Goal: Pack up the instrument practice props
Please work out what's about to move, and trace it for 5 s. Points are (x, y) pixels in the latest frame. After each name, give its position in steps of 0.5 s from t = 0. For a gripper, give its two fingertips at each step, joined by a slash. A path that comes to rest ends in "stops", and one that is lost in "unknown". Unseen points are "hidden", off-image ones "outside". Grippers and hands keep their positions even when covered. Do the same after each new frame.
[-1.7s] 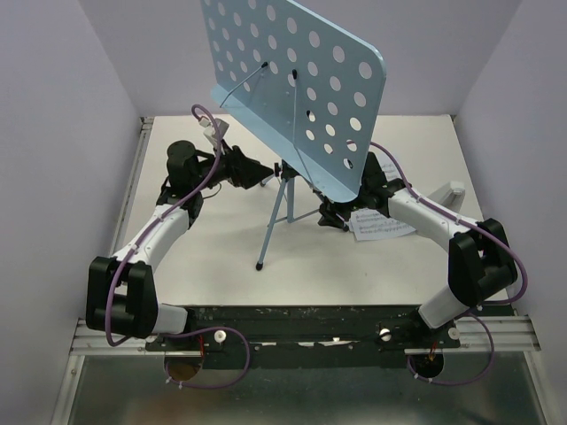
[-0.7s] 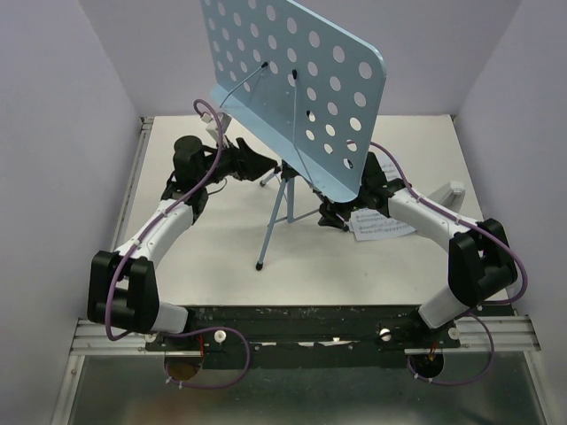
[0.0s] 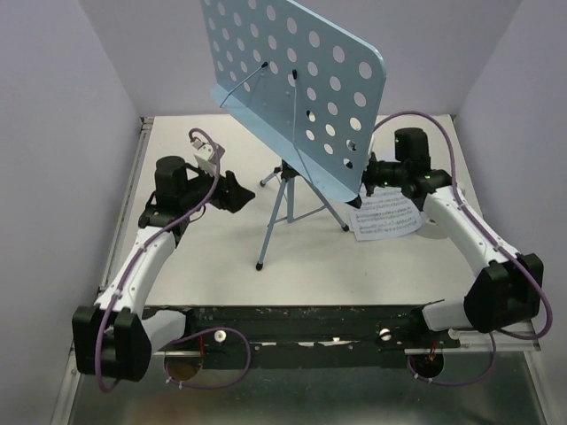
light blue music stand: (293, 122) (293, 122) (293, 122) (293, 122) (292, 120) (282, 114) (267, 105) (262, 107) (261, 123) (262, 154) (257, 185)
robot's left gripper: (237, 183)/(255, 193) (239, 219)/(253, 245) (242, 208)/(254, 236) (249, 201)/(261, 228) (266, 200)/(277, 225) (277, 209)/(279, 212) (259, 201)/(260, 202) (250, 213)/(252, 215) (248, 212)/(251, 217) (251, 218)/(254, 222) (258, 207)/(258, 207)
robot's right gripper: (331, 196)/(341, 170) (303, 160)/(308, 135) (284, 164)/(284, 145) (283, 151)/(291, 132) (283, 151)/(287, 142) (279, 148)/(281, 143) (258, 127)/(260, 123) (250, 135)/(253, 133) (249, 136)/(252, 135) (248, 145)/(252, 145) (248, 174)/(252, 174)

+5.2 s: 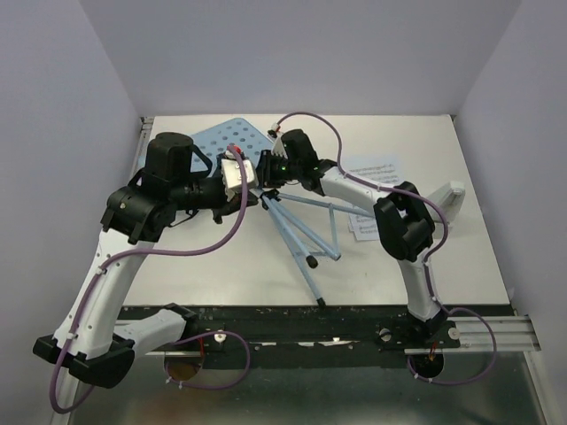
light blue music stand: (252, 197) (252, 195) (252, 195) (252, 196) (252, 197) (252, 196) (250, 195) (255, 191) (271, 190) stops
robot's left gripper: (259, 201)/(259, 201) (240, 216)/(241, 218) (229, 188)/(249, 192) (239, 187)/(255, 178) (242, 192)/(254, 183) (248, 186)/(253, 182) (247, 187)/(252, 184) (251, 179)/(256, 178) (267, 176)/(271, 176) (244, 158)/(255, 157) (245, 217)/(256, 215)
robot's right gripper: (246, 183)/(250, 184) (249, 187)/(252, 187) (252, 191)/(255, 190) (254, 192)/(257, 191) (254, 194)/(258, 193) (256, 196)/(260, 195) (246, 175)/(258, 164) (267, 205)/(278, 188) (287, 223)/(300, 206) (290, 226)/(301, 209) (285, 236)/(292, 227)

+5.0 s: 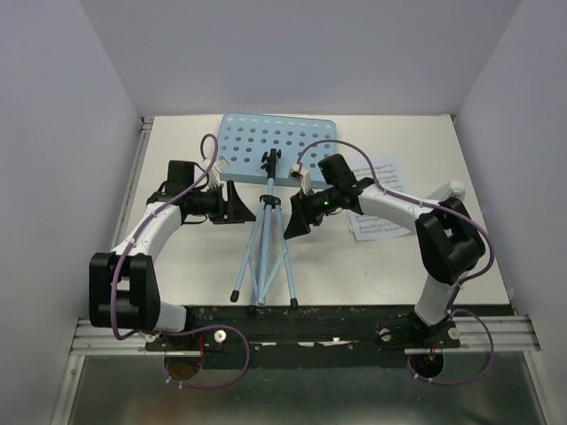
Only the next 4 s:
light blue music stand: (273, 190) (273, 190) (270, 189) (272, 188) (262, 188) (256, 189) (259, 189) (266, 189) (266, 189)
robot's left gripper: (246, 219)/(256, 217) (252, 230)/(257, 228) (265, 231)/(265, 231) (264, 213)/(265, 213) (228, 235)/(241, 230) (230, 254)/(241, 247) (228, 249)/(241, 242) (198, 185)/(224, 187) (179, 158)/(209, 163)
robot's right gripper: (284, 236)/(292, 228) (280, 237)/(283, 235) (272, 237)/(272, 237) (267, 237)/(272, 234) (252, 219)/(269, 216) (242, 225)/(261, 225) (242, 221)/(266, 222) (294, 179)/(318, 176) (334, 152)/(365, 145)

